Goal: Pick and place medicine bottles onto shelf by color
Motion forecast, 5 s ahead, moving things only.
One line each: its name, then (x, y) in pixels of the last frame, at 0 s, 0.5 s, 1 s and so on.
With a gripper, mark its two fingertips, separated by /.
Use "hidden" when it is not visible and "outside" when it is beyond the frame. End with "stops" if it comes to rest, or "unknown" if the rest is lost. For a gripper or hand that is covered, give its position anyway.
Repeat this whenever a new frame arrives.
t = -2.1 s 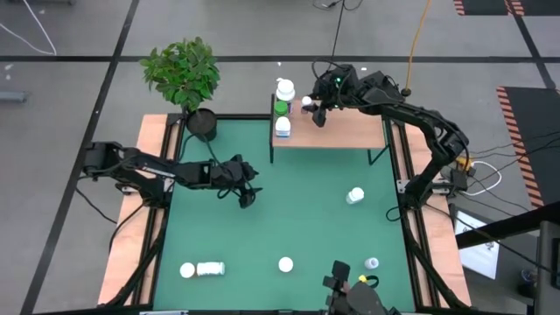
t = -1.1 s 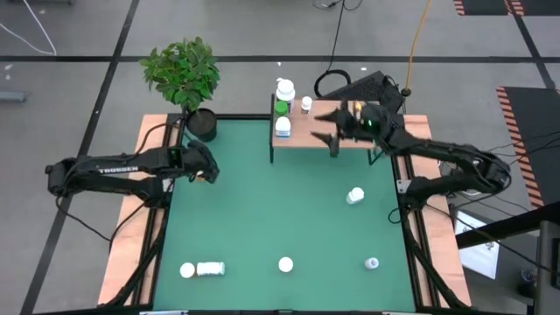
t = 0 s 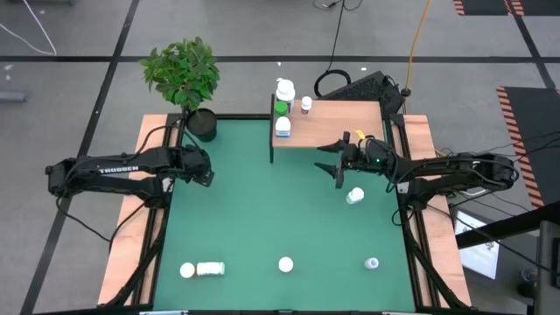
orange pill bottle with white cap: hidden hidden hidden hidden hidden hidden hidden hidden (244, 168) (279, 150) (307, 128)
robot's left gripper: (192, 169)/(202, 173) (192, 169)/(204, 174) (194, 167)/(205, 174) (192, 166)/(206, 174) (193, 169)/(205, 177) (193, 168)/(206, 175) (195, 170)/(204, 175) (209, 174)/(217, 180) (240, 168)/(245, 178) (277, 139)/(280, 151) (308, 113)/(311, 126)
robot's right gripper: (314, 162)/(317, 148) (314, 162)/(317, 148) (314, 162)/(317, 148) (314, 164)/(316, 150) (314, 165)/(316, 151) (314, 165)/(316, 151) (313, 171)/(314, 157) (313, 186)/(313, 171) (315, 198)/(315, 185) (318, 201)/(319, 188) (323, 201)/(324, 189)

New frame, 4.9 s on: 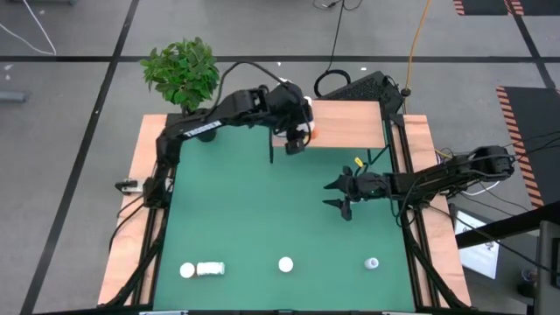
orange pill bottle with white cap: (308, 130) (305, 120) (304, 117) (304, 118) (303, 119) (302, 120) (302, 120) (303, 120) (303, 117) stops
robot's left gripper: (306, 118)/(308, 131) (303, 106)/(307, 117) (300, 109)/(304, 120) (301, 109)/(305, 121) (301, 107)/(306, 123) (299, 99)/(305, 116) (277, 111)/(282, 125) (256, 131)/(262, 141) (254, 136)/(259, 146) (253, 138)/(258, 147) (254, 144)/(259, 153)
robot's right gripper: (322, 201)/(323, 189) (323, 201)/(324, 189) (323, 201)/(324, 189) (323, 201)/(324, 189) (323, 200)/(324, 188) (314, 190)/(315, 176) (305, 151)/(308, 140) (295, 139)/(296, 137) (298, 126)/(298, 124) (299, 124)/(300, 123) (304, 83)/(305, 82)

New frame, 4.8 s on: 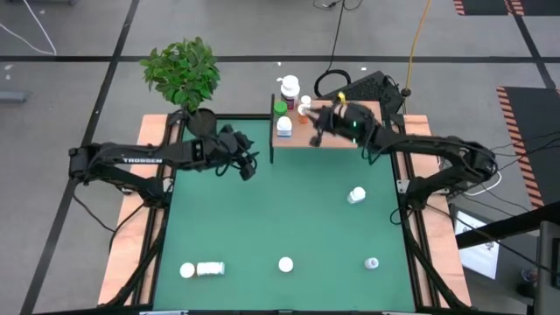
robot's left gripper: (254, 143)/(259, 152) (253, 144)/(259, 153) (253, 143)/(259, 152) (253, 143)/(259, 152) (254, 140)/(259, 149) (260, 115)/(265, 124) (265, 112)/(269, 118) (269, 113)/(269, 113) (271, 115)/(271, 115) stops
robot's right gripper: (303, 108)/(304, 106) (306, 77)/(307, 75) (298, 85)/(299, 84) (296, 86)/(296, 86) (302, 103)/(302, 103) (317, 149)/(317, 149) (323, 152)/(323, 152) (325, 148)/(325, 148) stops

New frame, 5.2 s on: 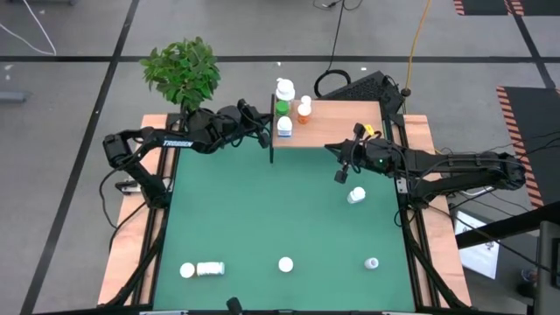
white bottle with blue label: (211, 269) (211, 269) (211, 269) (211, 269) (210, 269) (209, 269) (207, 271) (207, 272) (209, 272) (218, 270) (244, 252)
robot's left gripper: (274, 116)/(274, 117) (264, 119)/(267, 123) (256, 166)/(258, 172) (235, 230)/(235, 237) (226, 257)/(226, 269) (212, 264)/(213, 275) (211, 265)/(210, 276) (212, 263)/(212, 276) (208, 266)/(208, 285) (220, 266)/(217, 276) (254, 235)/(249, 240)
robot's right gripper: (325, 146)/(325, 145) (319, 155)/(319, 154) (310, 175)/(310, 170) (301, 191)/(302, 180) (288, 221)/(286, 204) (271, 234)/(269, 217) (270, 234)/(269, 217) (270, 234)/(270, 218) (271, 235)/(270, 218) (272, 237)/(273, 223) (275, 247)/(273, 236)

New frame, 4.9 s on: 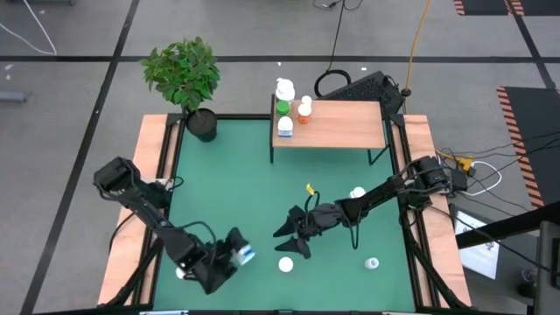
white bottle with blue label: (242, 256) (256, 235) (270, 213) (270, 209) (268, 208) (265, 207) (265, 208) (266, 214) (268, 212) (276, 201) (286, 193)
robot's left gripper: (248, 243)/(242, 249) (271, 213)/(266, 217) (273, 198)/(268, 204) (273, 195)/(269, 202) (270, 195)/(267, 202) (269, 191)/(268, 199) (268, 200)/(267, 209) (274, 206)/(273, 216) (275, 205)/(275, 216) (264, 204)/(268, 224) (265, 184)/(277, 199)
robot's right gripper: (275, 248)/(273, 236) (271, 232)/(271, 223) (271, 220)/(271, 210) (269, 217)/(269, 205) (269, 217)/(270, 203) (266, 207)/(269, 191) (270, 215)/(271, 198) (269, 220)/(270, 201) (271, 218)/(271, 208) (280, 209)/(280, 202) (292, 198)/(293, 193)

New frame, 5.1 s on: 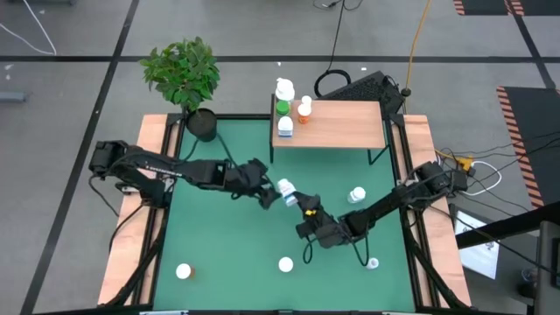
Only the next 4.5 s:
white bottle with blue label: (288, 192) (289, 194) (285, 197) (284, 195) (289, 180) (288, 179) (287, 196) (286, 205) (284, 213) (283, 220)
robot's left gripper: (269, 182)/(281, 195) (274, 183)/(287, 191) (279, 186)/(292, 194) (279, 187)/(290, 198) (268, 189)/(281, 201) (274, 181)/(287, 191) (275, 199)/(277, 221) (270, 197)/(268, 220) (273, 214)/(264, 232) (286, 186)/(292, 209)
robot's right gripper: (295, 197)/(294, 193) (296, 199)/(295, 196) (292, 200)/(291, 198) (291, 198)/(290, 195) (295, 186)/(296, 183) (294, 186)/(294, 182) (293, 202)/(296, 194) (286, 223)/(287, 214) (293, 227)/(291, 223) (291, 219)/(289, 216)

